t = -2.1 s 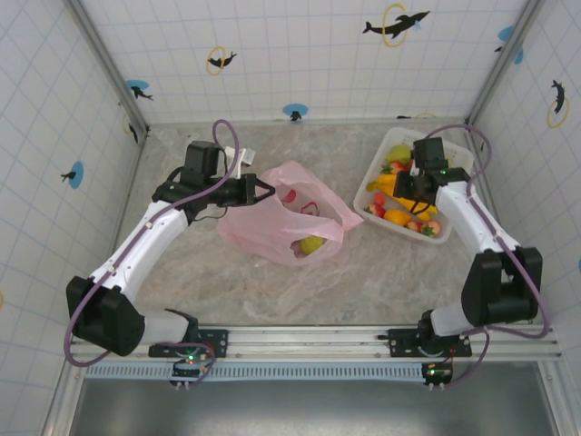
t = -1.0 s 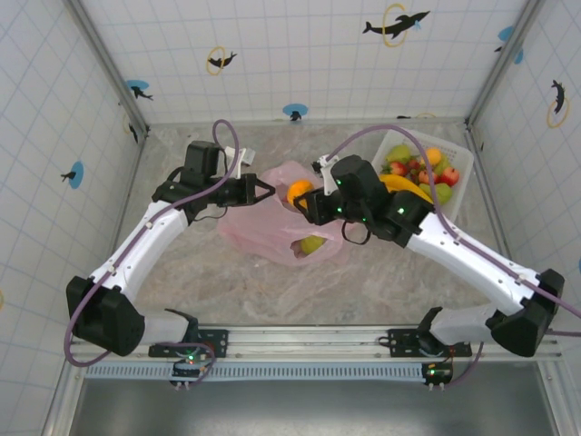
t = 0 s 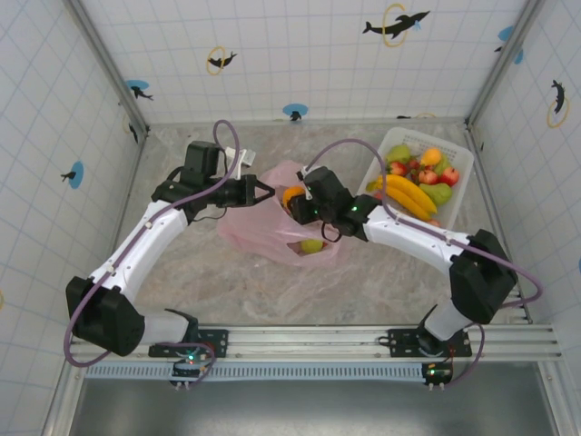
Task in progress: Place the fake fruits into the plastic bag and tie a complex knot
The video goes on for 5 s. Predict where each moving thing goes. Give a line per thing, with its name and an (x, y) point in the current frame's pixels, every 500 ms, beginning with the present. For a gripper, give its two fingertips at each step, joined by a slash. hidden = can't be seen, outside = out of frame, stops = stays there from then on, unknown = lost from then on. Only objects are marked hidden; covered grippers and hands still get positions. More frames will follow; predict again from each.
robot's right gripper: (290, 205)/(306, 200) (283, 205)/(299, 202) (278, 203)/(305, 199) (284, 200)/(311, 195) (299, 182)/(331, 178) (290, 190)/(319, 186) (260, 233)/(283, 227) (260, 192)/(286, 185) (257, 189)/(276, 183) (256, 197)/(271, 193) (293, 162)/(311, 156)

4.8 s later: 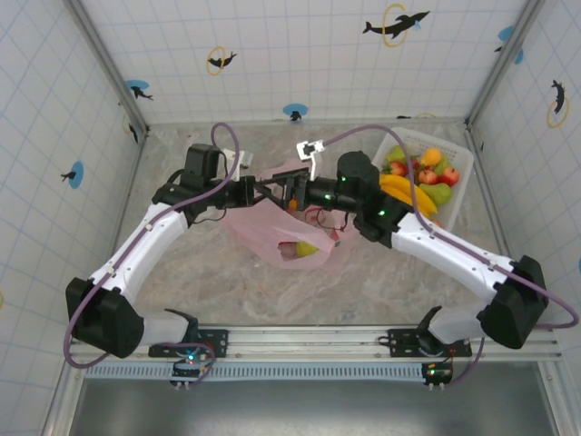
red fake strawberry: (431, 228) (431, 228) (431, 228) (431, 228) (430, 229) (426, 230) (416, 222) (410, 218) (409, 217) (409, 217) (413, 213)
robot's right gripper: (258, 185)/(273, 178) (372, 151)/(400, 157) (417, 208)/(450, 213) (414, 222)/(444, 224) (413, 228)/(438, 231) (414, 229)/(436, 232) (412, 220)/(438, 220) (401, 214)/(427, 210) (396, 209)/(415, 205) stops

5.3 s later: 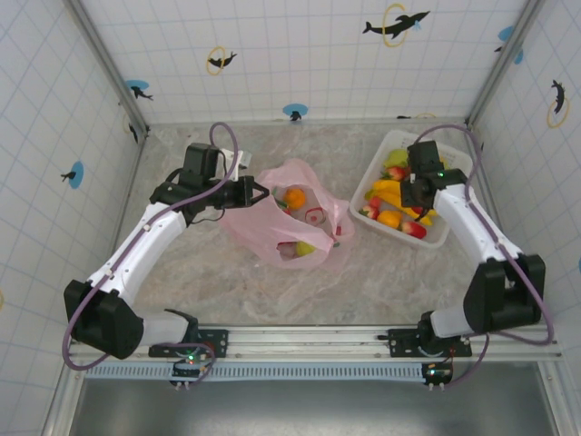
red fake strawberry: (418, 205) (385, 183) (308, 200) (285, 211) (282, 211) (284, 211) hidden (296, 210) stops
robot's right gripper: (408, 196)/(426, 195) (382, 174)/(399, 174) (294, 198)/(309, 191) (286, 206)/(301, 198) (280, 203)/(296, 197) (276, 209)/(298, 199) (280, 202)/(304, 193) (280, 191)/(307, 182) (303, 179)/(332, 173) (390, 194)/(424, 196) (402, 222)/(432, 224)

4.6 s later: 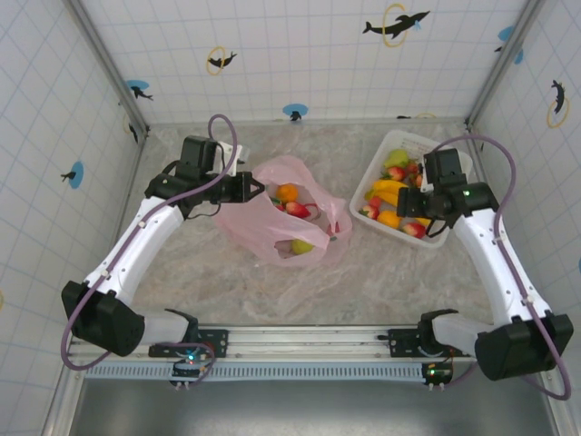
red fake strawberry: (413, 230) (413, 230) (413, 230) (415, 232) (416, 233) hidden hidden hidden (295, 203) (300, 201) (300, 199)
robot's right gripper: (399, 204)/(433, 206) (402, 223)/(432, 226) (400, 221)/(431, 231) (402, 232)/(430, 241) (403, 235)/(424, 242) (409, 225)/(425, 231) (403, 196)/(420, 201) (333, 194)/(347, 191) (286, 218)/(298, 211) (293, 213)/(307, 207) (295, 205)/(309, 199)

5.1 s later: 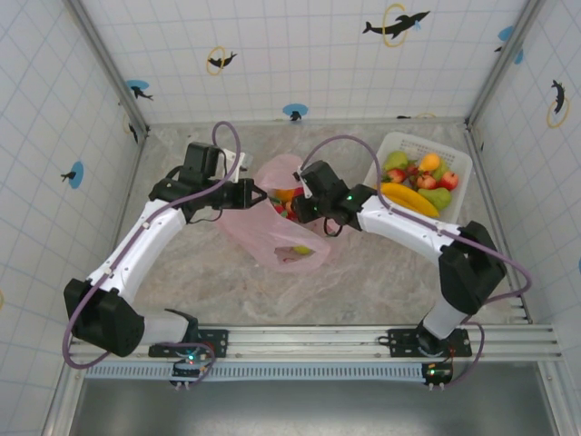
red fake strawberry: (300, 199) (306, 208) (311, 215) (311, 218) (305, 224) hidden hidden (306, 224) stops
robot's left gripper: (265, 196)/(265, 196) (267, 197)/(267, 197) (267, 196)/(267, 196) (267, 199)/(267, 199) (268, 197)/(268, 197) (268, 196)/(268, 196) (267, 196)/(268, 196) (268, 196)/(268, 196) (268, 196)/(268, 196) (259, 183)/(262, 183) (235, 168)/(248, 172)
robot's right gripper: (293, 206)/(308, 201) (291, 208)/(311, 203) (291, 202)/(313, 196) (282, 197)/(303, 193) (289, 192)/(307, 187) (258, 219)/(274, 214) (299, 195)/(317, 188) (335, 242)/(358, 229) (320, 235)/(333, 217) (328, 212)/(329, 212) (331, 188)/(332, 188)

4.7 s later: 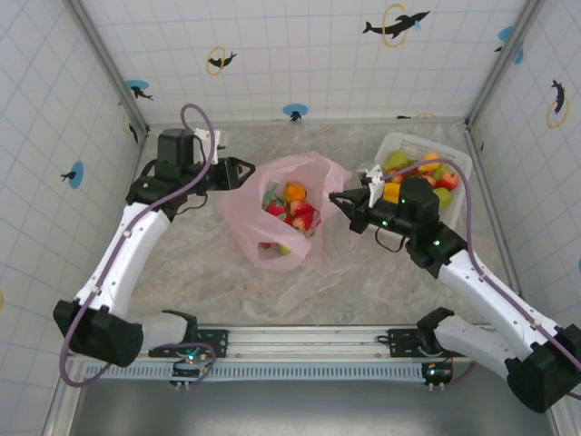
pink plastic bag: (282, 209) (286, 205) (289, 203) (289, 204) (289, 205) (290, 203) (300, 199) (309, 209) (313, 213) stops
robot's left gripper: (243, 170)/(254, 169) (279, 206)/(290, 220) (326, 266)/(334, 293) (329, 266)/(333, 298) (327, 260)/(329, 292) (326, 261)/(326, 262) (273, 177)/(273, 177) (257, 142)/(257, 142) (273, 159)/(273, 159) (277, 150)/(277, 150) (278, 150)/(278, 150)
robot's right gripper: (330, 196)/(330, 196) (335, 185)/(335, 185) (342, 180)/(343, 180) (342, 180)/(343, 180) (343, 180)/(343, 180) (346, 180)/(347, 180) (358, 139)/(358, 139) (359, 113)/(359, 113) (361, 150)/(366, 149) (396, 167)/(420, 160) (304, 233)/(320, 199)

